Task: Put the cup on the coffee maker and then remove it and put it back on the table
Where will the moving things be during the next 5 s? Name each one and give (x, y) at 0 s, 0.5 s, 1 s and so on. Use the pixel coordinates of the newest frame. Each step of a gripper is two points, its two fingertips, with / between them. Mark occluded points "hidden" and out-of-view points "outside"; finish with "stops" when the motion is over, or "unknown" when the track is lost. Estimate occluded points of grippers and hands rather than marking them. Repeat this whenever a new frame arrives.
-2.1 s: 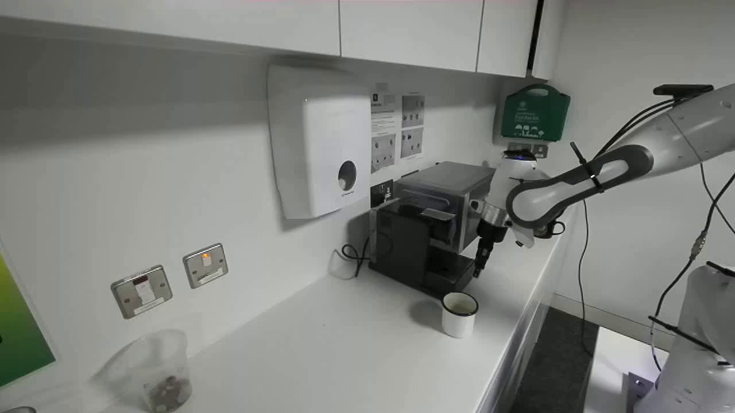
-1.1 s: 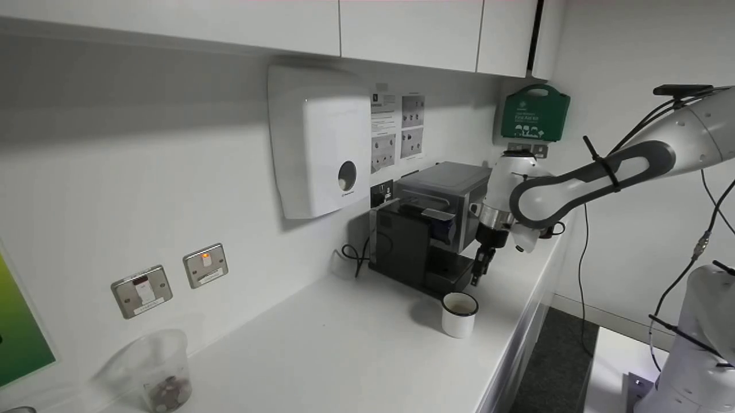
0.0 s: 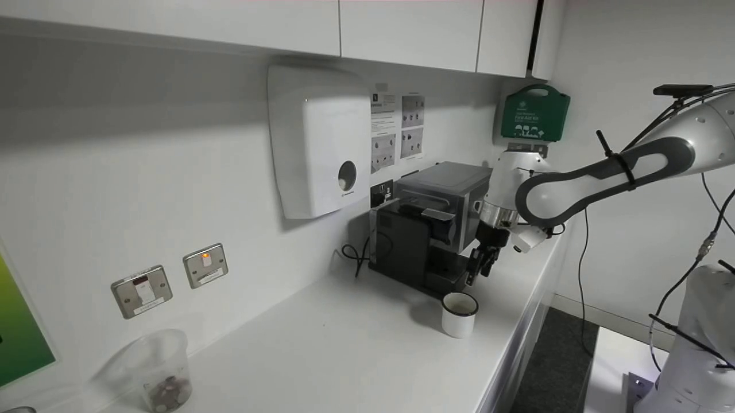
white cup with dark rim: (459, 314) (459, 314) (459, 314) (459, 314) (459, 314) (460, 314) (460, 311) (461, 309) (462, 301) (465, 291) (470, 284)
gripper: (483, 275)/(469, 285) (492, 284)/(469, 288) (498, 291)/(468, 290) (495, 294)/(464, 291) (496, 297)/(465, 296) (491, 300)/(461, 299) (484, 306)/(466, 306) (476, 306)/(474, 306) (477, 299)/(474, 299) (480, 290)/(477, 290) (485, 285)/(483, 284)

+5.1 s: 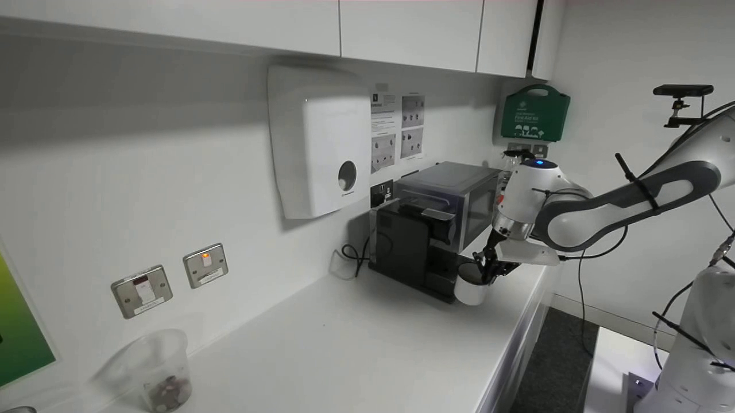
white cup with dark rim: (471, 283) (473, 279) (473, 275) (468, 270) (469, 272) (471, 275) (473, 277) (471, 272) (469, 266) (467, 263) (465, 262)
gripper: (486, 284)/(484, 283) (488, 278)/(486, 278) (488, 275)/(486, 275) (483, 268)/(481, 268) (481, 270)/(479, 270) (484, 271)/(482, 271) (485, 272)/(483, 273) (483, 267)/(481, 267) (481, 261)/(479, 261) (479, 258)/(477, 258) (475, 257)/(473, 257)

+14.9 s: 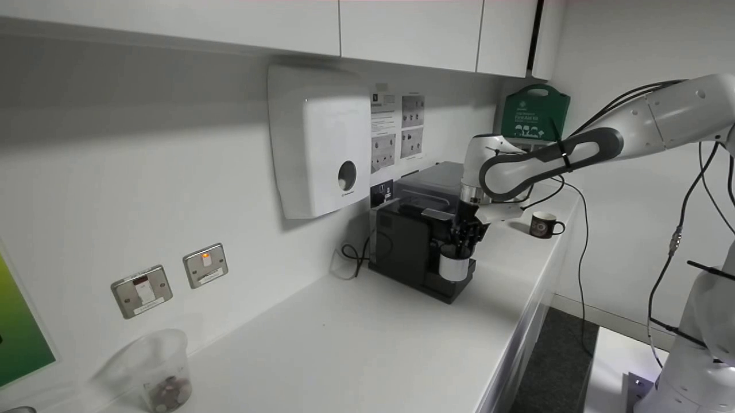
gripper: (469, 255)/(459, 257) (471, 254)/(458, 257) (471, 253)/(457, 257) (474, 251)/(455, 257) (475, 250)/(454, 256) (475, 249)/(454, 255) (476, 248)/(454, 254) (479, 244)/(458, 250) (485, 243)/(465, 249) (492, 241)/(477, 250) (495, 242)/(485, 254)

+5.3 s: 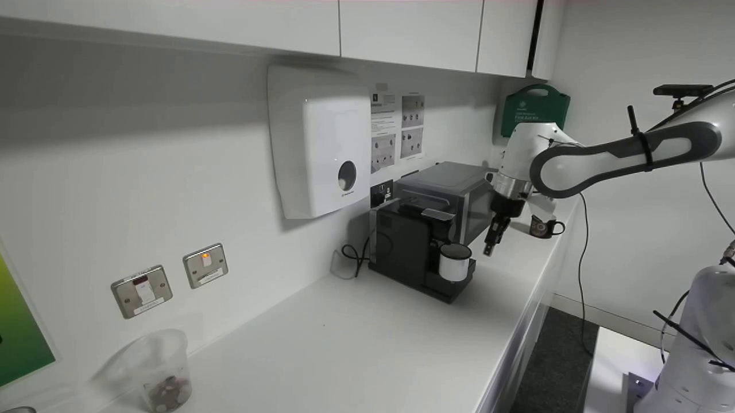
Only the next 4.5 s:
gripper: (495, 242)/(486, 255) (495, 243)/(486, 256) (495, 243)/(486, 256) (495, 243)/(486, 256) (495, 243)/(486, 256) (495, 243)/(486, 256) (495, 243)/(486, 256) (495, 242)/(485, 254) (491, 226)/(479, 236) (483, 211)/(469, 218)

